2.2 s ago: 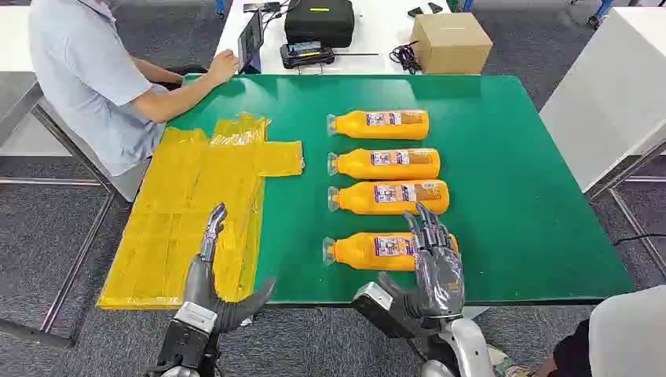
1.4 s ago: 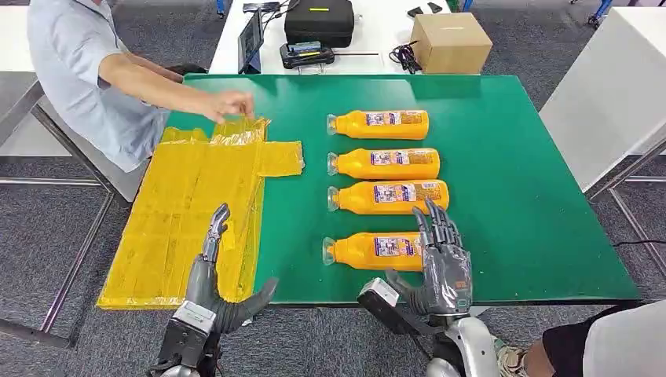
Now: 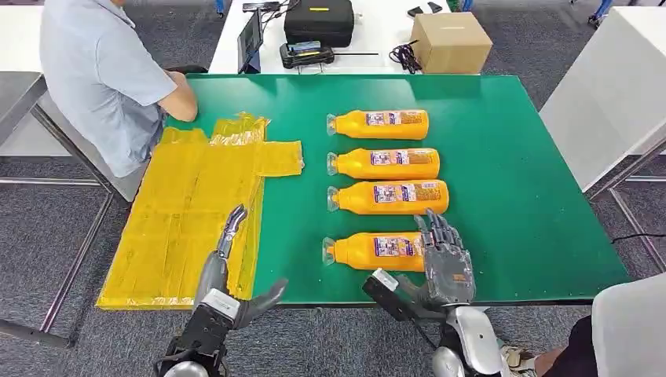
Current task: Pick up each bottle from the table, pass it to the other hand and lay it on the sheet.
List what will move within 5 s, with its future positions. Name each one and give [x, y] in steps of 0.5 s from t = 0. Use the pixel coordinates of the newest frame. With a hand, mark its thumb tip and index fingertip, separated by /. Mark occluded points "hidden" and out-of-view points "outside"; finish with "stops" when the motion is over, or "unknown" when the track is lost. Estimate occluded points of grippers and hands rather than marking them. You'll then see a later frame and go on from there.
orange detergent bottle: [392, 251] [392, 251] [392, 251] [392, 251] [392, 251] [392, 249] [393, 243] [398, 240] [400, 240] [398, 233] [386, 231]
left robot hand: [285, 281]/[243, 206] [290, 285]/[252, 208] [294, 287]/[259, 211] [296, 287]/[261, 212] [298, 288]/[264, 214] [299, 288]/[267, 214] [301, 288]/[269, 213] [303, 288]/[271, 213] [301, 283]/[267, 210] [292, 273]/[254, 205] [296, 275]/[260, 213]
right robot hand: [399, 277]/[417, 216] [394, 272]/[410, 215] [391, 272]/[406, 217] [390, 271]/[405, 218] [390, 270]/[404, 218] [390, 268]/[403, 216] [394, 265]/[401, 217] [400, 264]/[405, 223] [404, 264]/[409, 223] [406, 262]/[410, 219] [392, 262]/[396, 217]

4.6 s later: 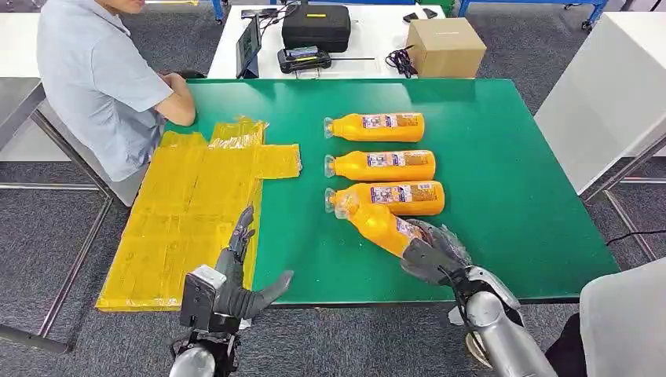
orange detergent bottle: [395, 233] [384, 231] [369, 230] [339, 234] [318, 238] [311, 241] [304, 243] [300, 242] [295, 238] stops
left robot hand: [291, 272]/[252, 206] [297, 276]/[262, 215] [303, 280]/[272, 223] [313, 282]/[284, 229] [318, 281]/[287, 231] [320, 276]/[286, 231] [320, 271]/[285, 231] [318, 267]/[283, 230] [313, 258]/[283, 227] [313, 257]/[283, 227] [310, 253]/[279, 223]
right robot hand: [403, 262]/[407, 219] [389, 262]/[394, 217] [372, 262]/[378, 216] [346, 265]/[353, 217] [330, 270]/[334, 221] [325, 276]/[328, 225] [321, 280]/[321, 228] [317, 281]/[316, 229] [312, 279]/[313, 227] [312, 279]/[313, 227] [313, 281]/[317, 217]

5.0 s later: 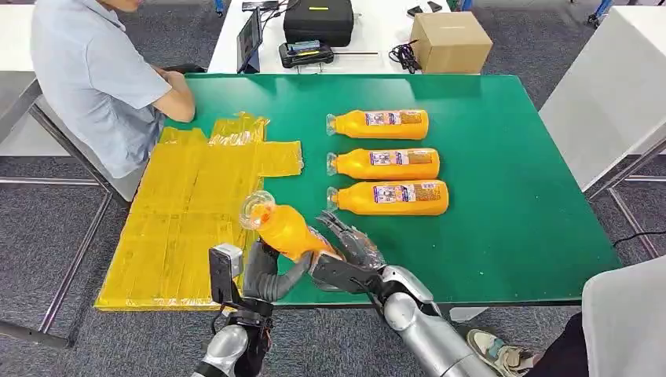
orange detergent bottle: [292, 235] [297, 233] [302, 231] [283, 230] [250, 231] [236, 227] [238, 218] [239, 213] stops
orange detergent bottle: [390, 198] [390, 198] [390, 198] [390, 198] [390, 198] [390, 198] [390, 198] [390, 198] [390, 198] [390, 198] [399, 231]
left robot hand: [310, 253]/[279, 223] [311, 255]/[285, 216] [312, 257]/[292, 208] [298, 252]/[289, 206] [271, 250]/[270, 209] [260, 253]/[260, 203] [262, 252]/[262, 198] [278, 257]/[279, 201] [301, 265]/[275, 200] [303, 277]/[252, 204] [299, 274]/[248, 199]
right robot hand: [313, 281]/[317, 217] [321, 283]/[326, 217] [330, 286]/[335, 217] [332, 283]/[339, 215] [330, 281]/[337, 215] [329, 278]/[336, 214] [331, 277]/[337, 213] [337, 283]/[345, 218] [347, 288]/[364, 230] [375, 283]/[402, 230] [403, 261]/[407, 203]
seated person's right hand: outside outside outside outside outside outside outside outside [288, 87]/[299, 95] [335, 174]/[341, 186] [350, 216]/[358, 228]
operator's human hand: outside outside outside [625, 120]/[604, 135] [595, 127]/[573, 142] [573, 139]/[550, 154] [617, 125]/[596, 139] outside outside outside outside

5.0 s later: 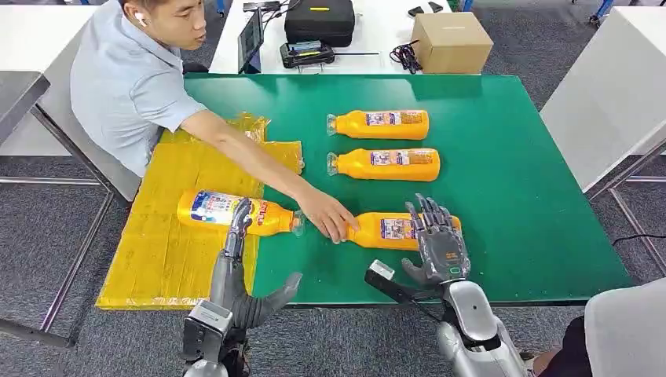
orange detergent bottle: [238, 212] [238, 212] [223, 183] [212, 141] [212, 126] stops
orange detergent bottle: [399, 231] [399, 232] [399, 232] [399, 232] [402, 229] [410, 228] [411, 223] [397, 209] [371, 184] [333, 173] [313, 183]
left robot hand: [299, 274]/[248, 199] [299, 274]/[250, 200] [303, 277]/[256, 203] [309, 282]/[266, 206] [315, 285]/[276, 208] [319, 286]/[282, 209] [313, 281]/[273, 207] [295, 268]/[247, 201] [292, 256]/[250, 201] [303, 238]/[270, 186] [310, 222]/[275, 176]
right robot hand: [403, 261]/[407, 203] [400, 258]/[407, 204] [403, 257]/[412, 208] [410, 256]/[417, 208] [418, 255]/[423, 211] [431, 257]/[434, 215] [432, 256]/[437, 212] [415, 247]/[423, 202] [388, 229]/[399, 182] [358, 219]/[365, 170] [345, 225]/[347, 177]
seated person's right hand: [350, 216]/[358, 228] [314, 204]/[310, 227] [262, 171]/[263, 192] [236, 128]/[242, 139] [194, 69]/[200, 76] outside outside outside outside outside outside

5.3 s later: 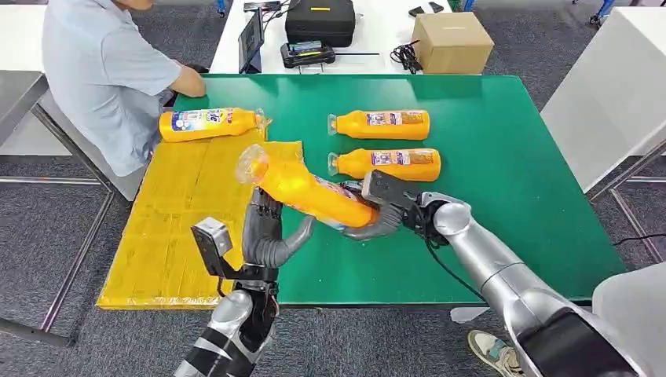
orange detergent bottle: [309, 192] [306, 195] [295, 197] [288, 196] [281, 196] [279, 203] [266, 213] [225, 209] [226, 227] [225, 215] [226, 206]
left robot hand: [311, 216]/[273, 176] [324, 220]/[285, 182] [321, 211]/[283, 180] [314, 208]/[278, 180] [308, 205]/[271, 179] [300, 217]/[275, 184] [278, 235]/[273, 189] [241, 229]/[238, 185] [246, 247]/[241, 204] [244, 243]/[238, 193] [244, 243]/[235, 192]
right robot hand: [342, 231]/[342, 184] [339, 237]/[337, 188] [330, 237]/[326, 187] [331, 245]/[322, 191] [339, 256]/[326, 198] [348, 260]/[340, 204] [356, 262]/[349, 206] [353, 260]/[348, 204] [350, 256]/[344, 199] [349, 249]/[347, 192] [355, 237]/[365, 179]
operator's human hand: outside outside outside outside outside outside [636, 120]/[614, 136] [578, 141]/[551, 160] [553, 147]/[523, 167] [574, 152]/[545, 171] [597, 155]/[567, 174]

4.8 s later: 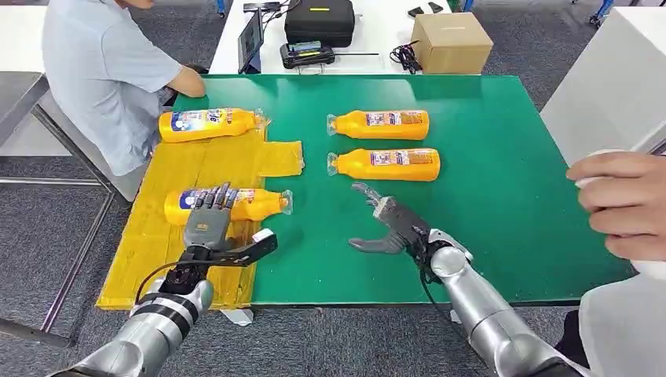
orange detergent bottle: [226, 205] [226, 208] [225, 210] [225, 210] [225, 210] [215, 193] [200, 165] stops
orange detergent bottle: [385, 164] [385, 164] [385, 164] [392, 194] [400, 224] [403, 236] [403, 236] [403, 236] [403, 236] [402, 232] [401, 227]
left robot hand: [241, 240]/[235, 186] [247, 248]/[234, 200] [275, 272]/[236, 212] [278, 271]/[231, 212] [281, 269]/[225, 212] [286, 270]/[230, 211] [294, 272]/[243, 211] [303, 279]/[258, 215] [307, 286]/[266, 222] stops
right robot hand: [350, 242]/[352, 185] [362, 229]/[386, 169] [428, 240]/[497, 192] [429, 250]/[487, 201] [430, 261]/[476, 210] [423, 263]/[454, 208] [410, 258]/[425, 200] [410, 258]/[420, 203] [414, 259]/[425, 207] [414, 256]/[421, 204] [413, 252]/[416, 201]
seated person's right hand: outside outside [268, 16]/[280, 21] [295, 82]/[305, 90] [321, 148]/[329, 160] [299, 164]/[306, 178] [244, 146]/[250, 163] [155, 72]/[153, 80] outside outside outside

